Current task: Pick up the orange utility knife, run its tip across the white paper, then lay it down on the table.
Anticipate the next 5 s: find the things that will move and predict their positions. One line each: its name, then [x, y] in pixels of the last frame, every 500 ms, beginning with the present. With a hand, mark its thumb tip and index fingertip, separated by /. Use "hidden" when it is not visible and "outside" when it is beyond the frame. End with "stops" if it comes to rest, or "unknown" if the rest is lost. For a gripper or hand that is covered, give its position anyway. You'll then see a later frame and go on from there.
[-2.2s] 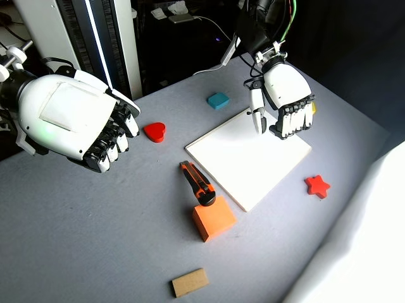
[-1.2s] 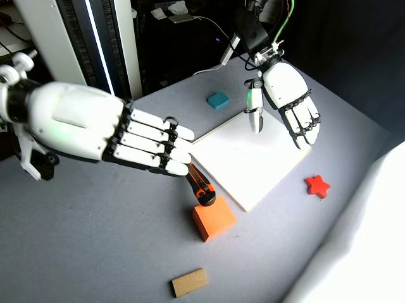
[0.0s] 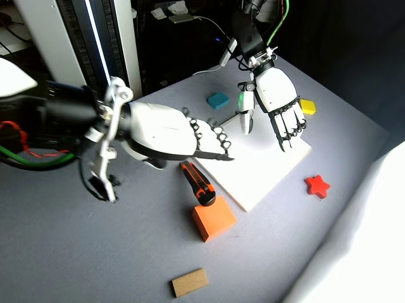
orange cube: [214, 218] [214, 218] [214, 218] [214, 218] [214, 218] [214, 218] [202, 227] [192, 233] stops
left robot hand: [161, 166]/[225, 137] [168, 179]/[227, 150] [172, 185]/[229, 157] [178, 188]/[231, 161] [182, 191]/[231, 166] [183, 195]/[227, 172] [183, 197]/[211, 178] [191, 201]/[202, 178] [201, 203]/[211, 178] [218, 197]/[229, 174] [242, 186]/[248, 165]
right robot hand: [246, 133]/[286, 150] [249, 134]/[290, 151] [250, 135]/[291, 151] [251, 135]/[292, 151] [251, 135]/[292, 151] [251, 136]/[291, 151] [251, 136]/[291, 151] [252, 136]/[291, 152] [259, 138]/[300, 153] [276, 137]/[317, 150] [294, 133]/[335, 143]

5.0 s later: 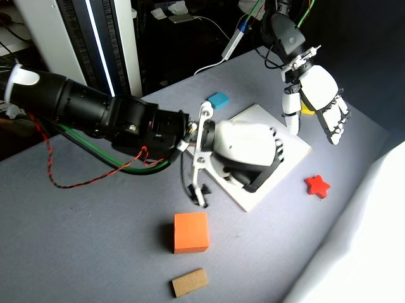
left robot hand: [242, 186]/[248, 165] [243, 193]/[248, 172] [245, 190]/[249, 170] [249, 184]/[251, 165] [251, 181]/[254, 162] [244, 178]/[248, 159] [237, 175]/[242, 157] [230, 174]/[235, 156] [221, 180]/[225, 161] [211, 186]/[215, 165] [205, 174]/[210, 155]

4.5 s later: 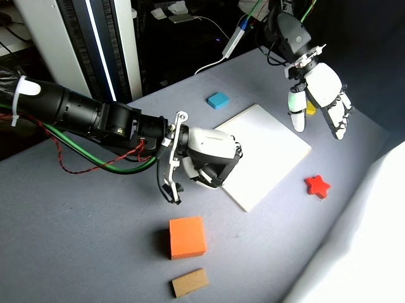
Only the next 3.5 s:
orange and black utility knife: hidden hidden hidden [182, 173] [183, 188] [194, 187] stops
left robot hand: [211, 186]/[215, 165] [205, 174]/[210, 155] [189, 167]/[198, 150] [176, 180]/[187, 164] [175, 190]/[191, 175] [176, 190]/[208, 175] [173, 149]/[213, 161] [168, 109]/[177, 140]
right robot hand: [300, 131]/[340, 138] [297, 131]/[337, 139] [288, 135]/[328, 148] [259, 144]/[299, 164] [243, 146]/[281, 169] [241, 146]/[279, 170] [242, 146]/[279, 169] [245, 139]/[272, 148]

